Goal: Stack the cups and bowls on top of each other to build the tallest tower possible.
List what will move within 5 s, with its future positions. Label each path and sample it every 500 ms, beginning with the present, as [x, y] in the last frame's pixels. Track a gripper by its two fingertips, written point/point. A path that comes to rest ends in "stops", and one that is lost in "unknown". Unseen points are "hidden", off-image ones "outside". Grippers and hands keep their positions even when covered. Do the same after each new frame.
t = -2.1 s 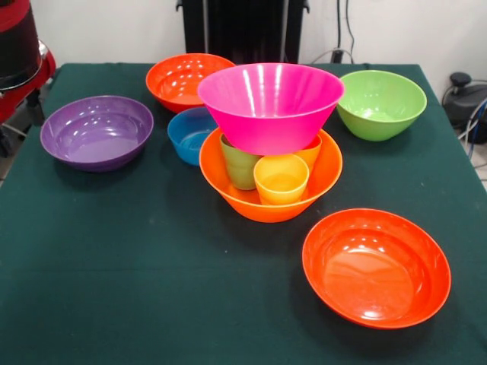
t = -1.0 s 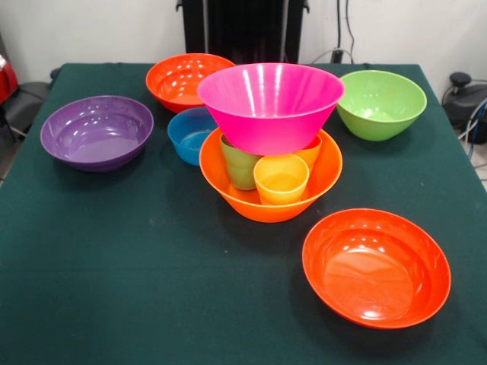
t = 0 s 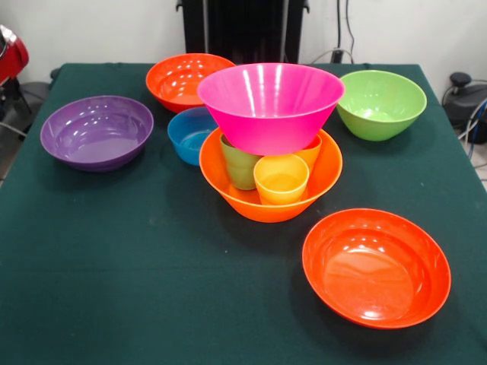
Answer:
gripper: [28, 119]/[6, 142] [42, 116]/[21, 139] [59, 109]/[40, 132] [62, 111]/[44, 133] [66, 124]/[48, 146] [79, 135]/[62, 157] [86, 143]/[70, 165] [90, 150]/[74, 172] [97, 155]/[82, 178] [103, 156]/[89, 179] [108, 157]/[94, 181]

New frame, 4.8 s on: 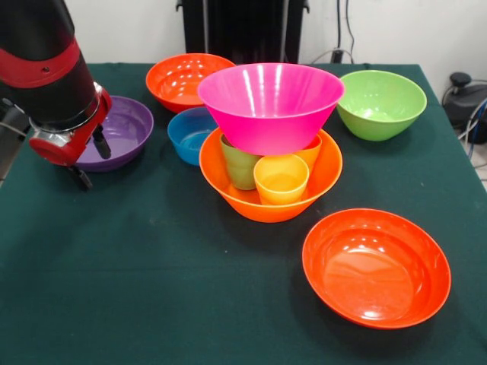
gripper: [108, 157]/[93, 181] [108, 157]/[93, 181] [107, 158]/[93, 181] [107, 158]/[92, 181] [103, 156]/[88, 179] [101, 154]/[86, 176] [106, 155]/[92, 177] [102, 156]/[96, 165] [99, 161]/[99, 161] stops

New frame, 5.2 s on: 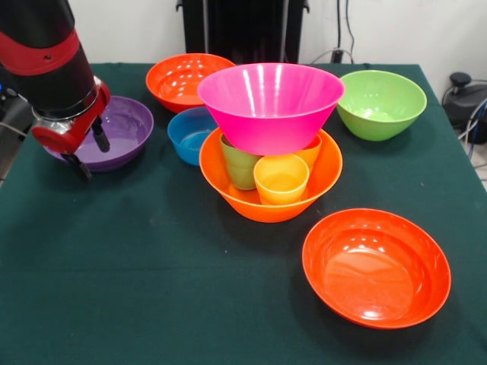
gripper: [105, 154]/[95, 169] [107, 151]/[93, 172] [107, 151]/[93, 172] [109, 152]/[95, 173] [110, 155]/[97, 177] [124, 161]/[112, 182] [122, 161]/[110, 182] [121, 160]/[109, 181] [110, 152]/[97, 174] [93, 145]/[79, 166] [80, 139]/[64, 160]

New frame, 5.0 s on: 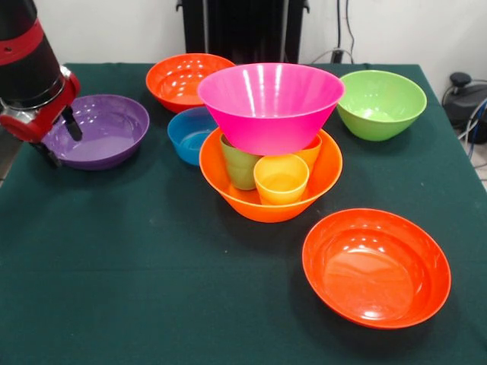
gripper: [80, 139]/[64, 160] [82, 135]/[67, 155] [100, 125]/[87, 145] [104, 128]/[91, 149] [107, 141]/[94, 161] [113, 144]/[100, 164] [113, 144]/[100, 164] [118, 139]/[106, 160] [115, 138]/[103, 158] [112, 137]/[100, 158] [116, 139]/[104, 159]

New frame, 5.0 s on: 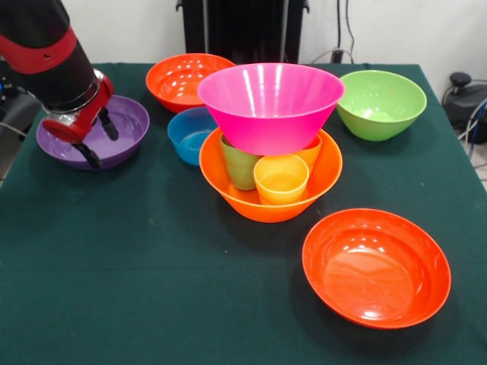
purple bowl: [93, 132] [93, 131] [93, 130] [99, 125] [124, 109] [123, 109] [120, 114] [118, 111] [104, 111] [92, 112] [79, 105]
red bowl: [192, 83] [192, 83] [192, 83] [197, 81] [216, 75] stops
gripper: [116, 139]/[104, 159] [121, 141]/[109, 161] [125, 142]/[114, 162] [118, 151]/[116, 152] [113, 150]/[113, 150] [112, 150]/[112, 150] [119, 140]/[119, 140] [113, 135]/[113, 135] [102, 135]/[102, 135] [87, 138]/[87, 138] [66, 132]/[66, 132]

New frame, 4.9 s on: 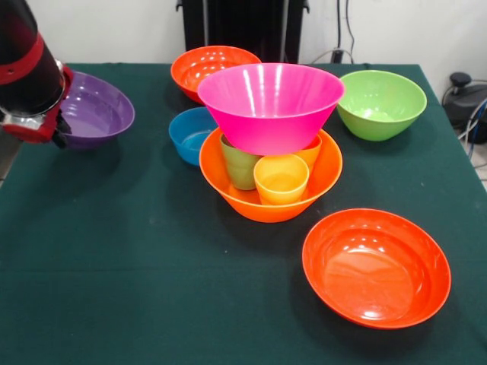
purple bowl: [80, 109] [75, 87] [63, 67] [65, 47] [79, 39] [98, 42] [100, 39] [97, 25] [104, 14] [123, 9] [137, 12]
gripper: [70, 137]/[70, 137] [59, 122]/[59, 122] [45, 108]/[45, 108] [53, 91]/[53, 91] [73, 84]/[73, 84] [95, 85]/[95, 85] [101, 83]/[101, 83] [97, 70]/[97, 70] [99, 58]/[99, 58] [110, 44]/[110, 44] [128, 64]/[128, 64]

